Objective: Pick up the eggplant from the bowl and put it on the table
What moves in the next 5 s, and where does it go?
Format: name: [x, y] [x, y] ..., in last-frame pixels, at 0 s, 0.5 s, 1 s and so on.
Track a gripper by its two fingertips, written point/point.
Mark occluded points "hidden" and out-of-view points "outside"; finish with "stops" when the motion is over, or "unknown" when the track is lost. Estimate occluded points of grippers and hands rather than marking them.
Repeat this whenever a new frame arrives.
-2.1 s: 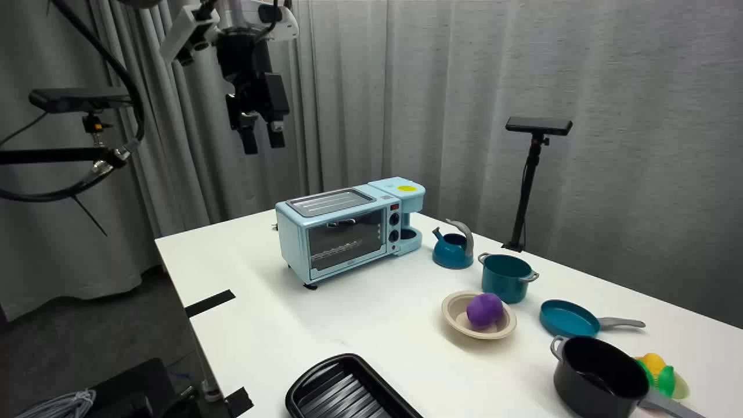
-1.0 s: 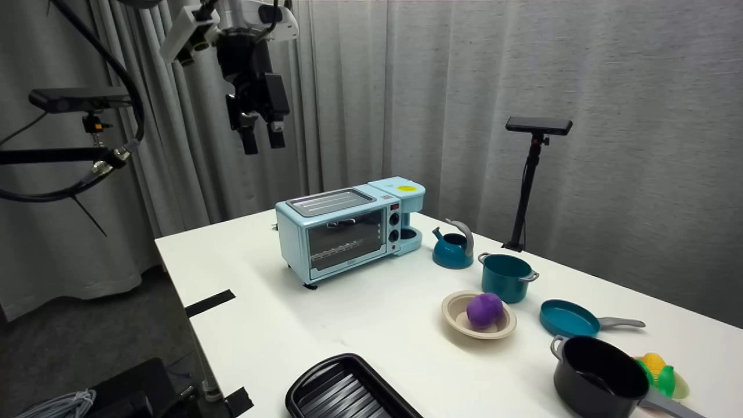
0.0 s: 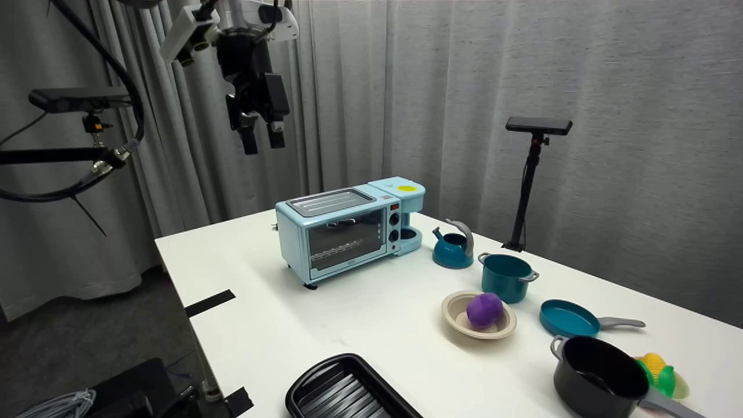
gripper: [278, 148]/[254, 154] [278, 148]/[254, 154] [323, 118]/[297, 124] [379, 114]/[349, 120] [425, 133]/[395, 135] [442, 149]/[412, 149] [445, 155]/[416, 154] [444, 212]/[417, 206] [455, 255]/[429, 246] [466, 281]/[442, 271] [487, 297]/[464, 286]

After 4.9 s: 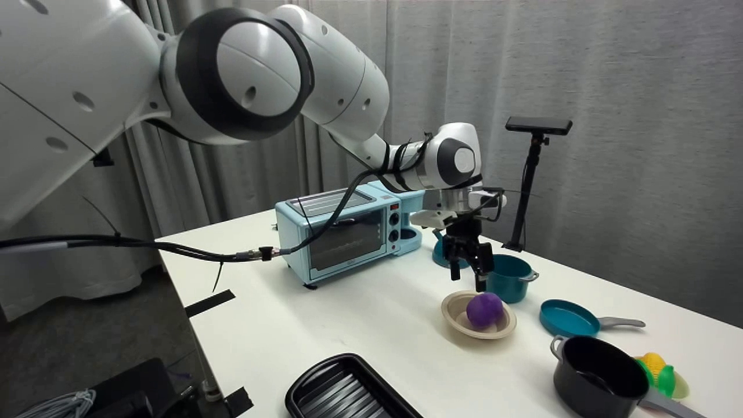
purple toy eggplant: [484, 310] [485, 312] [489, 312] [493, 312] [492, 275] [490, 235] [458, 236] [417, 268] [381, 305] [376, 326] [376, 330]
gripper: [481, 292]/[458, 281] [495, 314]/[472, 303] [491, 323]/[471, 313] [485, 317]/[478, 314] [490, 294]/[487, 293] [484, 241]/[481, 240] [454, 237]/[450, 236] [408, 274]/[404, 273] [374, 307]/[370, 305] [370, 333]/[366, 332] [380, 331]/[362, 328]

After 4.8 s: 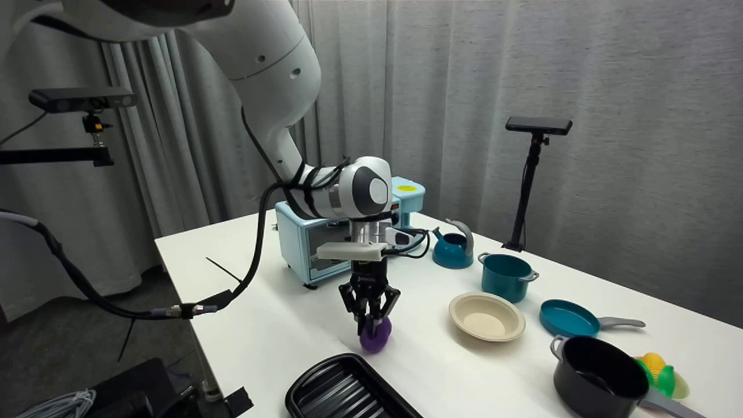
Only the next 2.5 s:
gripper: [372, 337]/[363, 335] [398, 316]/[367, 313] [418, 293]/[380, 290] [417, 285]/[380, 280] stops

